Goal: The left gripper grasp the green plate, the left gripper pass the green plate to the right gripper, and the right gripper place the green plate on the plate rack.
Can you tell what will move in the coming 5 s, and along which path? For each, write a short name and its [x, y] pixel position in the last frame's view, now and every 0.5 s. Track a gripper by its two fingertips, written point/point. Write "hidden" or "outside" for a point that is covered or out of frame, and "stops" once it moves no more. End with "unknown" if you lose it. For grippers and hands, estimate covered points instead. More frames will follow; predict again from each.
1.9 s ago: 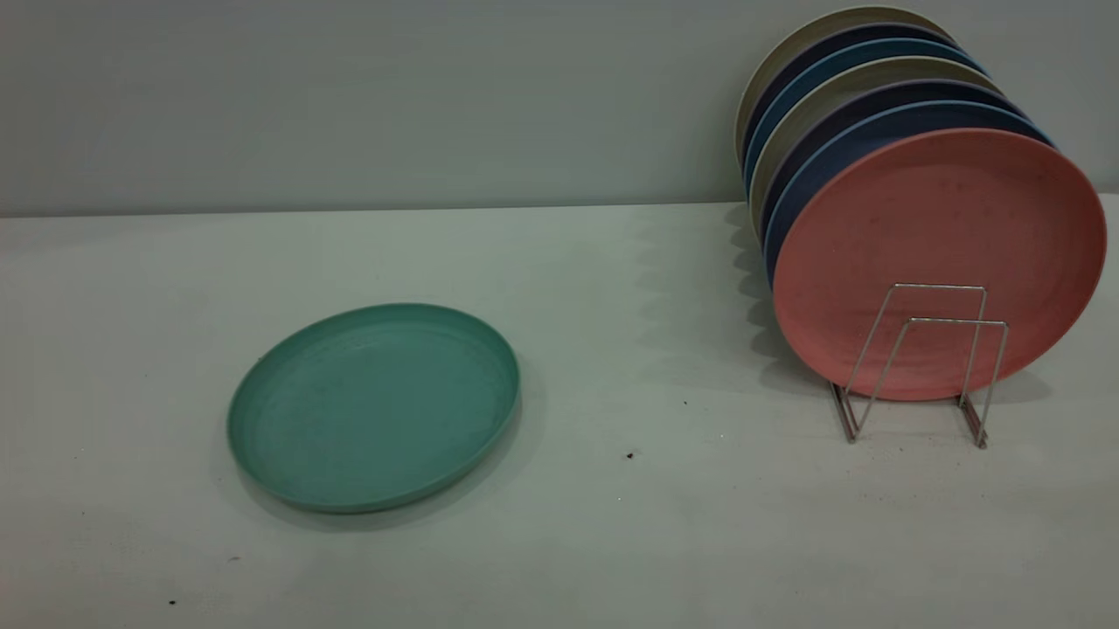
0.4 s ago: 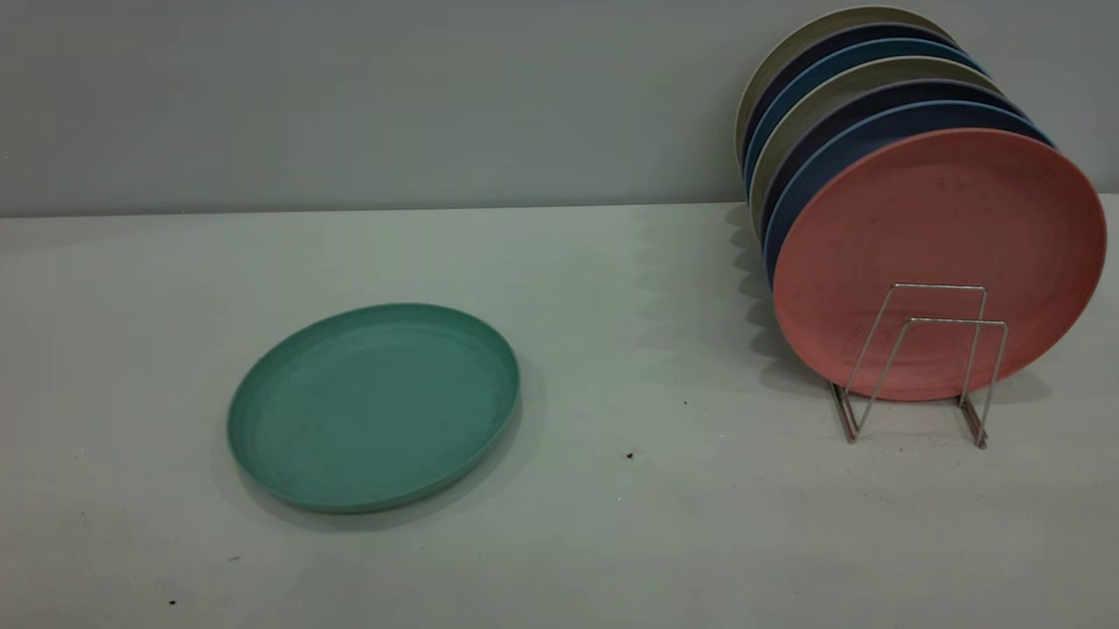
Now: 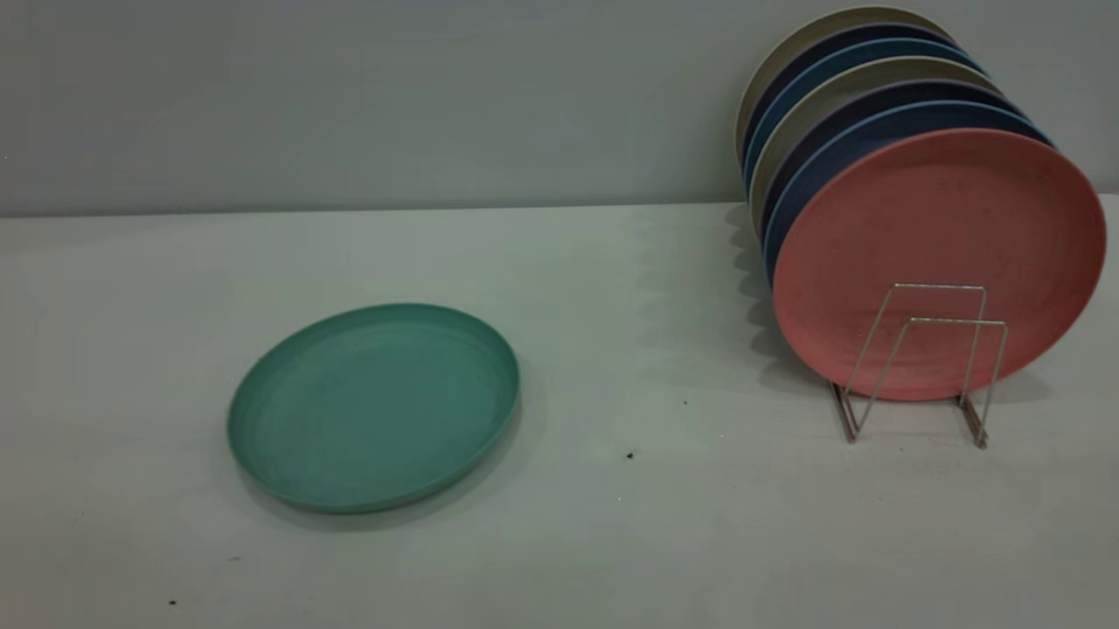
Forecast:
green plate: [374, 407] [374, 407] [374, 407] [365, 372] [356, 337] [347, 302] [500, 337] [650, 372] [737, 355] [774, 340] [902, 252]
robot's left gripper: outside outside/[57, 254] [154, 383]/[195, 347] [205, 430]/[245, 398] [243, 441]/[255, 432] [217, 305]/[218, 305] [365, 308]/[366, 307] [494, 335]/[495, 335] [567, 310]/[568, 310] [500, 304]/[546, 286] [140, 322]/[202, 311]
robot's right gripper: outside outside outside outside outside outside [917, 313]/[960, 329] [832, 322]/[863, 345] [841, 328]/[854, 338] [858, 342]/[866, 346] [991, 177]/[996, 169]

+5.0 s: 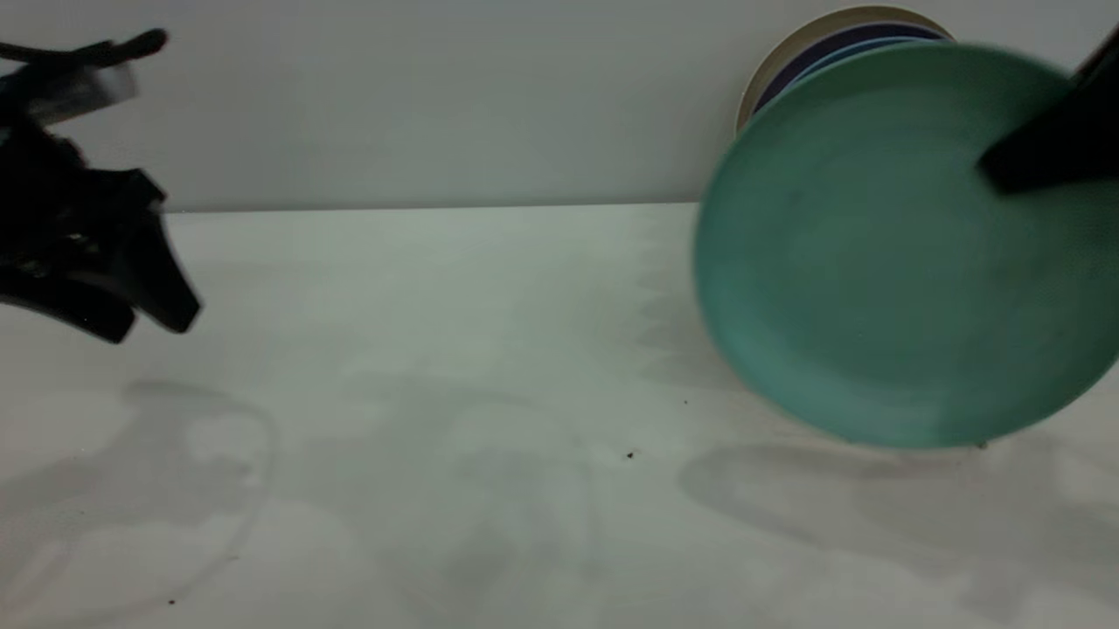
green plate: [913, 245] [960, 165] [983, 139] [975, 181] [962, 249] [955, 295] stops
robot's left gripper: [126, 323]/[187, 313] [104, 328]/[163, 318] [104, 328]/[162, 319] [103, 329]/[162, 319] [103, 329]/[162, 319] [40, 320]/[103, 313] outside outside outside outside outside
robot's right gripper: [1003, 159]/[1007, 149] [1060, 27]/[1059, 15] [1047, 34]/[1046, 23] [1017, 103]/[1016, 92] [1007, 139]/[1003, 114] [1017, 86]/[1042, 55] outside outside outside outside outside

